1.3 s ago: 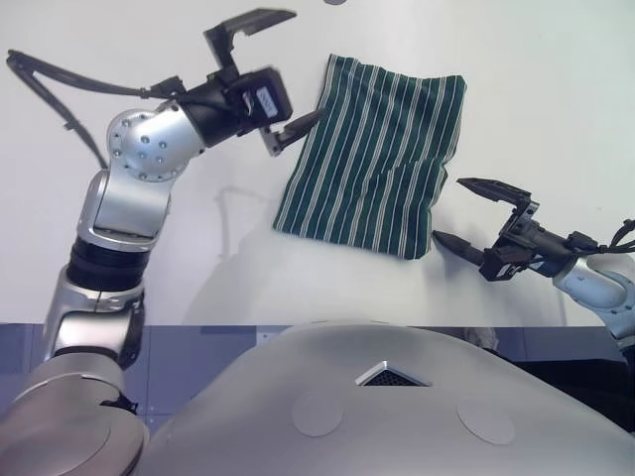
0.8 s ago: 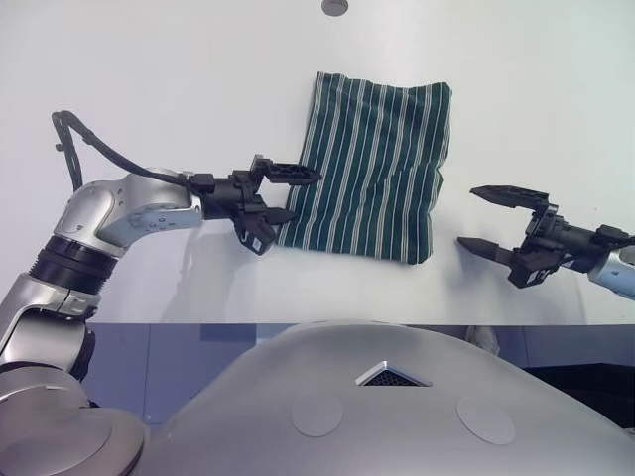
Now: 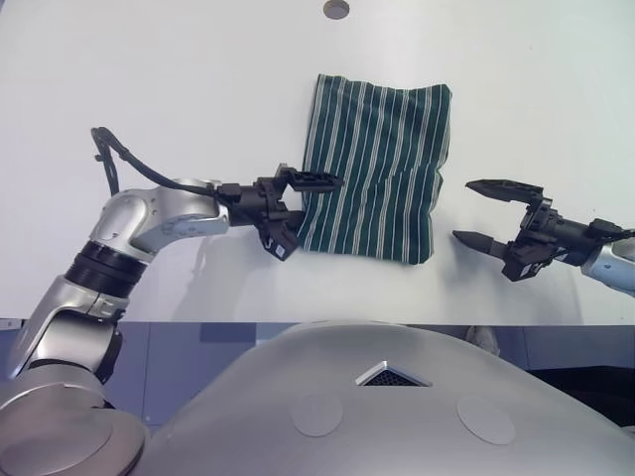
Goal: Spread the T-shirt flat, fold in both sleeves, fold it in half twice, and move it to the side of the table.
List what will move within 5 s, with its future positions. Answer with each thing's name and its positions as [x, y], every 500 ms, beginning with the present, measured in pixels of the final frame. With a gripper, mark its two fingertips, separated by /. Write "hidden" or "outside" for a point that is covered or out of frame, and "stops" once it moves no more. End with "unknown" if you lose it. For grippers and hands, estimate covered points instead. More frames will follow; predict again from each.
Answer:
green striped T-shirt: [373, 169] [374, 170] [375, 171] [366, 174] [346, 201] [336, 208] [334, 193] [332, 180] [332, 180] [231, 123] [170, 89]
left gripper: [344, 182]/[323, 217] [344, 188]/[330, 209] [344, 194]/[336, 201] [328, 217]/[324, 219] [299, 243]/[297, 245] [283, 201]/[290, 214] [278, 113]/[300, 145] [291, 61]/[320, 109] [369, 151]/[378, 208] [218, 75]/[255, 94] [127, 30]/[182, 25]
right gripper: [465, 184]/[452, 232] [439, 203]/[434, 229] [413, 221]/[415, 225] [408, 210]/[411, 213] [405, 215]/[406, 218] [409, 197]/[418, 199] [416, 154]/[439, 153] [437, 113]/[472, 112] [506, 83]/[551, 91] [529, 31]/[591, 34] [543, 0]/[615, 0]

